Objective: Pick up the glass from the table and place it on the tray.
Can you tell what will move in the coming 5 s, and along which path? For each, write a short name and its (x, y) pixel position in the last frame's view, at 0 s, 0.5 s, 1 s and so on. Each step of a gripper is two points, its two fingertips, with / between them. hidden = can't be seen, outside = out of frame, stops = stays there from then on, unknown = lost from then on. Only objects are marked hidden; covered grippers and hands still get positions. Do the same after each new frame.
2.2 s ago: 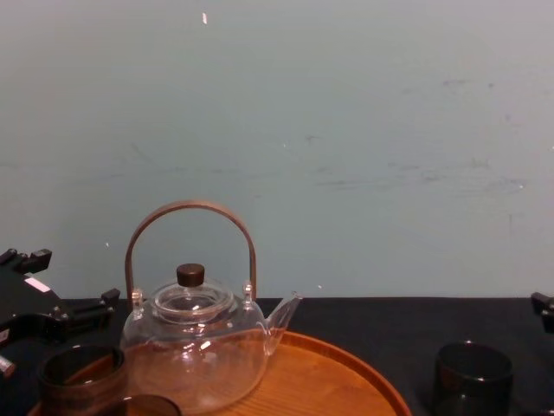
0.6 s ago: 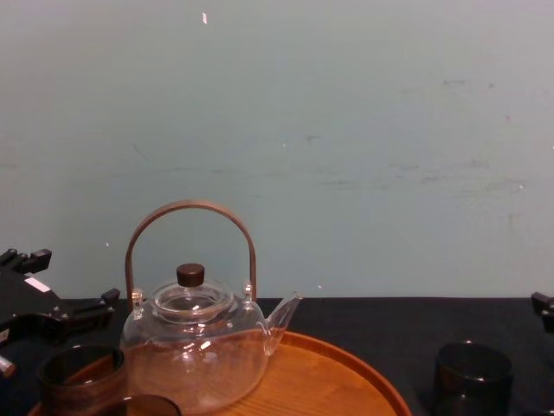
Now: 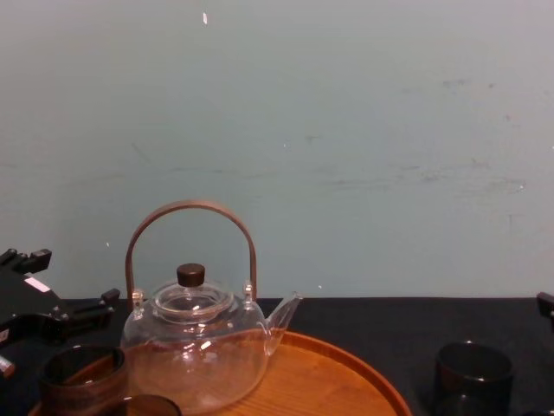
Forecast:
smoky brown glass: (545, 414) (545, 414) (545, 414) (545, 414) (545, 414) (545, 414) (544, 414) (544, 413) (543, 413) (538, 411) (526, 406)

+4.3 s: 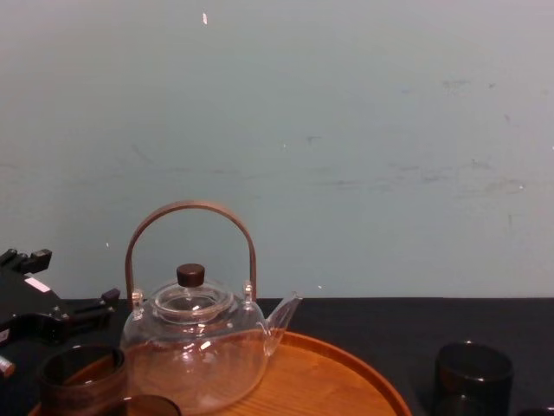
smoky brown glass: (543, 413) (531, 408) (519, 403) (468, 399) (360, 398) (316, 403) (302, 409) (298, 412) stops
right gripper: outside outside outside (441, 414)/(476, 394) (333, 414)/(370, 389) (289, 414)/(330, 400) (277, 414)/(317, 413) (270, 414)/(316, 414) (273, 414)/(324, 395) (307, 404)/(362, 348) (401, 390)/(458, 328)

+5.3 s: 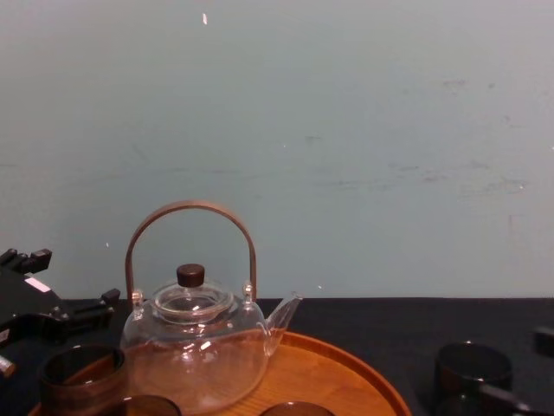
smoky brown glass: (473, 384) (473, 384) (473, 384) (473, 384) (468, 384) (466, 383) (466, 383) (466, 382) (466, 376) (443, 359) (409, 343)
right gripper: (483, 398)/(538, 341) (502, 397)/(546, 345) (520, 397)/(552, 349) (476, 397)/(532, 356) (449, 388)/(505, 352) (440, 388)/(492, 354) (437, 389)/(485, 357) (438, 388)/(485, 358) (440, 381)/(488, 350) (417, 364)/(467, 329) (383, 349)/(434, 310)

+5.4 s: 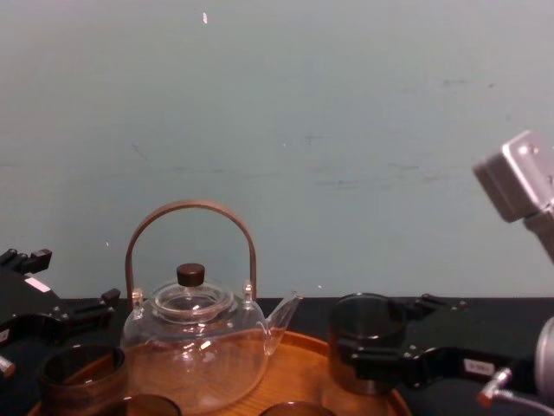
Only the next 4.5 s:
smoky brown glass: (367, 344) (343, 352) (336, 356) (334, 368) (335, 370) (334, 377) stops
right gripper: (341, 349)/(391, 310) (317, 359)/(367, 317) (311, 362)/(358, 322) (309, 376)/(357, 336) (309, 378)/(358, 338) (308, 381)/(360, 337) (311, 361)/(365, 315) (345, 323)/(400, 280) (446, 299)/(490, 261) (529, 306)/(552, 267)

